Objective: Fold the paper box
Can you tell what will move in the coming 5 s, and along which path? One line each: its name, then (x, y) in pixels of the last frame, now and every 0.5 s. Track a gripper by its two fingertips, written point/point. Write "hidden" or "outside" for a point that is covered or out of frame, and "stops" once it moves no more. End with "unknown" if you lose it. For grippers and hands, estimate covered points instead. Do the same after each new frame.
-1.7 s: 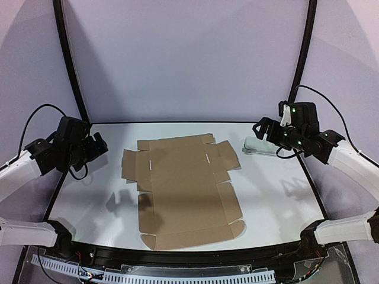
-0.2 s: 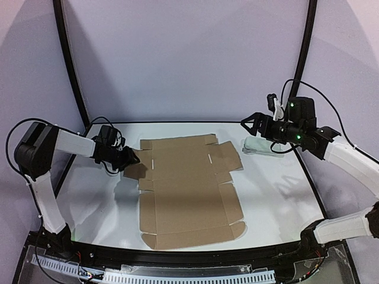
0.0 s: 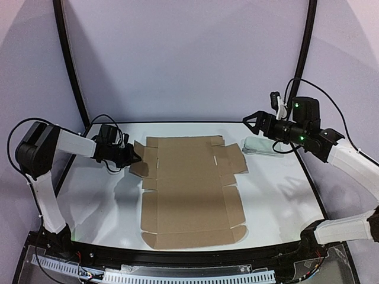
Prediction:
brown cardboard box: (189, 190) (190, 185) (189, 184) (188, 184) (194, 182) (204, 170) (205, 172) (203, 178) (201, 184) (200, 185) (202, 187)
left gripper: (142, 159)/(141, 160) (148, 141)/(147, 142) (145, 137)/(144, 139) (142, 136)/(142, 138) (141, 135)/(141, 137) (138, 125)/(138, 127) (153, 108)/(153, 110) (165, 108)/(159, 114) (171, 118)/(159, 128) (175, 132)/(161, 142) (181, 130)/(168, 142)
right gripper: (242, 120)/(243, 122) (236, 118)/(237, 120) (223, 126)/(225, 126) (211, 134)/(213, 131) (211, 127)/(214, 124) (213, 123)/(217, 119) (209, 131)/(214, 127) (204, 143)/(208, 139) (199, 153)/(203, 148) (197, 157)/(201, 152) (200, 161)/(204, 156)

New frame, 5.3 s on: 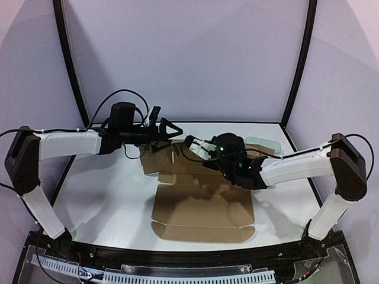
brown cardboard box: (203, 188) (201, 189) (199, 190) (197, 189) (196, 187) (195, 187) (196, 187) (196, 188) stops
left gripper: (183, 131)/(171, 144) (181, 131)/(167, 145) (180, 133)/(164, 150) (169, 144)/(156, 157) (152, 159)/(144, 166) (156, 168)/(150, 171) (164, 170)/(160, 173) (171, 172)/(166, 175) (175, 172)/(172, 178) (179, 173)/(175, 180) (171, 171)/(167, 178)
right gripper: (203, 164)/(206, 159) (198, 164)/(203, 146) (195, 165)/(201, 146) (193, 164)/(198, 148) (191, 163)/(196, 149) (192, 162)/(196, 149) (194, 162)/(198, 148) stops

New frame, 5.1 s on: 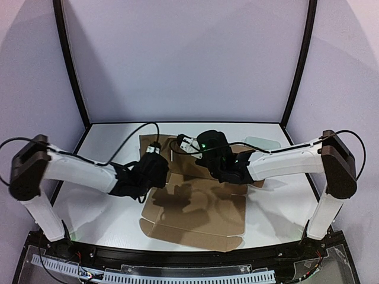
brown cardboard box: (198, 190) (198, 191) (199, 191) (200, 194) (203, 203) (205, 208) (207, 191) (208, 182) (208, 174) stops
left gripper: (168, 170)/(165, 177) (161, 159)/(158, 166) (154, 148)/(151, 156) (154, 143)/(150, 151) (166, 154)/(164, 161) (166, 161)/(164, 167) (165, 155)/(164, 158) (167, 153)/(167, 156) (169, 152)/(169, 154) (170, 154)/(170, 156) (173, 152)/(173, 154)
right gripper: (195, 162)/(200, 147) (196, 162)/(200, 148) (196, 162)/(200, 148) (197, 163)/(201, 149) (199, 168)/(204, 153) (201, 173)/(205, 156) (198, 155)/(201, 137) (199, 151)/(201, 134) (200, 147)/(201, 131) stops

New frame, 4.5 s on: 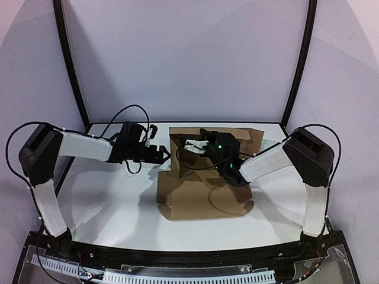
brown cardboard box: (209, 173) (208, 172) (206, 172) (204, 172) (203, 172) (203, 172) (202, 173) (201, 173) (200, 171) (198, 169) (197, 167)
left gripper: (171, 154)/(171, 156) (173, 151)/(173, 154) (176, 148)/(175, 151) (176, 146)/(173, 148) (178, 144)/(173, 146) (180, 143)/(174, 145) (179, 143)/(173, 145) (175, 144)/(169, 146) (172, 144)/(167, 146) (169, 143)/(165, 144) (165, 139)/(161, 139)
right gripper: (200, 147)/(201, 130) (200, 146)/(201, 129) (200, 146)/(200, 129) (199, 146)/(199, 129) (199, 145)/(199, 128) (199, 145)/(200, 127) (199, 145)/(199, 128) (197, 145)/(197, 128) (195, 142)/(199, 117) (198, 128)/(209, 108) (220, 99)/(236, 122)

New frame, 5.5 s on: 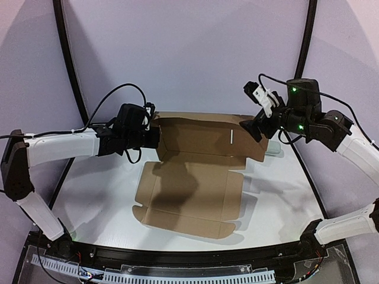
brown cardboard box: (198, 173) (199, 180) (202, 184) (203, 186) (199, 192) (193, 201) (195, 187) (197, 174) (196, 174) (194, 175) (194, 177)
left gripper: (160, 137)/(158, 137) (163, 140)/(161, 141) (166, 141)/(164, 142) (169, 141)/(167, 142) (167, 147)/(165, 148) (164, 155)/(161, 155) (161, 146)/(158, 146) (158, 138)/(156, 138) (158, 137)/(155, 138) (156, 139)/(154, 140) (156, 141)/(154, 141)
right gripper: (239, 123)/(259, 141) (231, 123)/(252, 139) (202, 111)/(222, 125) (174, 109)/(194, 120) (167, 120)/(186, 131) (165, 131)/(183, 141) (181, 111)/(196, 124) (203, 98)/(216, 114) (237, 115)/(252, 133) (238, 118)/(255, 136) (235, 121)/(252, 138)

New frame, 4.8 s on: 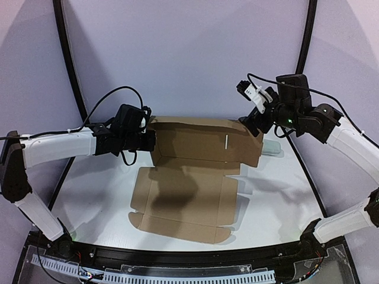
brown cardboard box: (194, 176) (195, 177) (197, 178) (197, 168) (197, 157) (203, 142) (207, 136) (210, 137) (209, 138) (209, 142) (208, 144)
left gripper: (156, 140)/(153, 141) (157, 141)/(155, 142) (159, 142)/(156, 143) (155, 138)/(153, 139) (151, 134)/(149, 134) (153, 125)/(151, 125) (157, 121)/(155, 122) (159, 122)/(157, 123) (160, 123)/(158, 124) stops
right gripper: (239, 119)/(256, 137) (231, 122)/(247, 139) (223, 126)/(238, 142) (243, 121)/(254, 137) (265, 116)/(273, 132) (261, 116)/(265, 128) (248, 119)/(257, 126) (241, 122)/(252, 112) (237, 122)/(240, 115) (230, 120)/(232, 119) (228, 119)/(229, 121)

